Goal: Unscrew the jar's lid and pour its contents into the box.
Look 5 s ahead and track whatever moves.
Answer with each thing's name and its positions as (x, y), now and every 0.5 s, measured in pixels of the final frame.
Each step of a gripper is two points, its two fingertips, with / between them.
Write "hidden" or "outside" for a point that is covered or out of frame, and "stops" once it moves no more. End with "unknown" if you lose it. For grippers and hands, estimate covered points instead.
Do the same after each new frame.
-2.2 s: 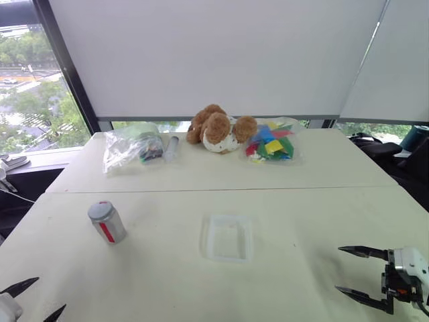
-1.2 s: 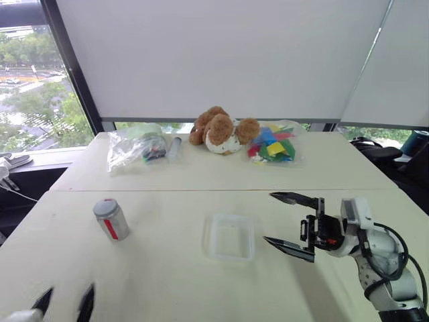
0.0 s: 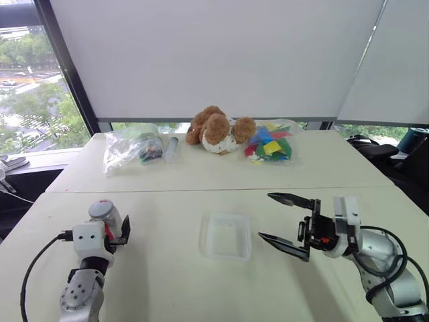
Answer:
silver jar with red stripe: (108, 223) (137, 220) (171, 219) (194, 220) (202, 228) (207, 230) (206, 224) (205, 219) stops
round grey lid with red mark: (101, 209) (133, 205) (168, 201) (192, 201) (201, 208) (205, 210) (204, 204) stops
left gripper: (91, 219)/(128, 215) (129, 214)/(149, 217) (170, 208)/(183, 220) (197, 207)/(205, 226) (205, 213)/(213, 236) (210, 214)/(217, 240) (209, 210)/(217, 232) (208, 205)/(217, 225) stops
right gripper: (258, 233)/(267, 195) (232, 224)/(242, 188) (198, 213)/(209, 180) (179, 210)/(188, 179) (191, 222)/(188, 193) (196, 226)/(188, 197) (189, 216)/(188, 186) (180, 208)/(186, 176) (195, 209)/(199, 178) (209, 209)/(211, 180) (207, 213)/(208, 183)

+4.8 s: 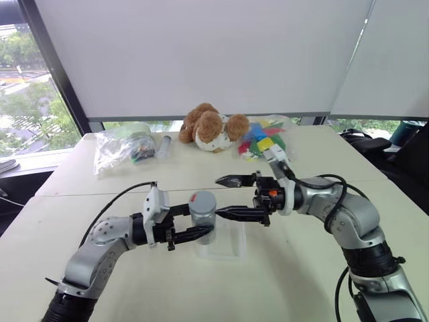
silver jar with red stripe: (204, 220) (204, 220) (201, 218) (193, 214) (190, 207) (189, 194) (201, 188) (215, 189) (222, 199) (209, 180) (143, 184)
round grey lid with red mark: (202, 202) (202, 202) (228, 204) (292, 208) (327, 232) (330, 235) hidden hidden hidden hidden hidden
small brown pellet: hidden hidden hidden hidden hidden hidden hidden hidden (219, 247) (215, 252) (212, 252)
left gripper: (206, 207)/(214, 227) (207, 207)/(214, 227) (204, 206)/(211, 225) (196, 202)/(203, 221) (193, 196)/(201, 215) (192, 184)/(201, 202) (204, 192)/(208, 182) (220, 190)/(225, 187) (226, 199)/(231, 202) (212, 184)/(214, 174) (132, 180)/(156, 182)
right gripper: (214, 211)/(215, 182) (195, 215)/(198, 185) (213, 213)/(217, 192) (277, 210)/(286, 197) (309, 234)/(321, 220) (300, 253)/(306, 222) (278, 253)/(283, 217) (271, 250)/(278, 215) (269, 245)/(278, 213) (267, 242)/(276, 210) (259, 232)/(267, 200)

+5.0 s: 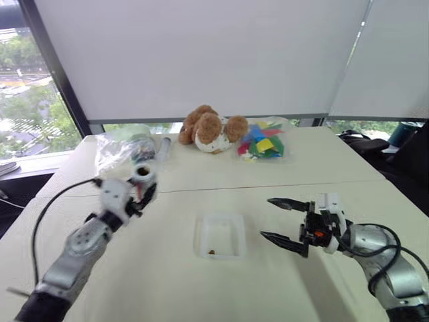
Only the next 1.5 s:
silver jar with red stripe: (143, 184) (99, 212) stops
left gripper: (132, 180)/(156, 182) (84, 209)/(110, 205) (78, 214)/(107, 213) (70, 240)/(97, 253)
right gripper: (259, 232)/(267, 200) (245, 225)/(253, 191) (253, 229)/(260, 195) (298, 252)/(304, 217)

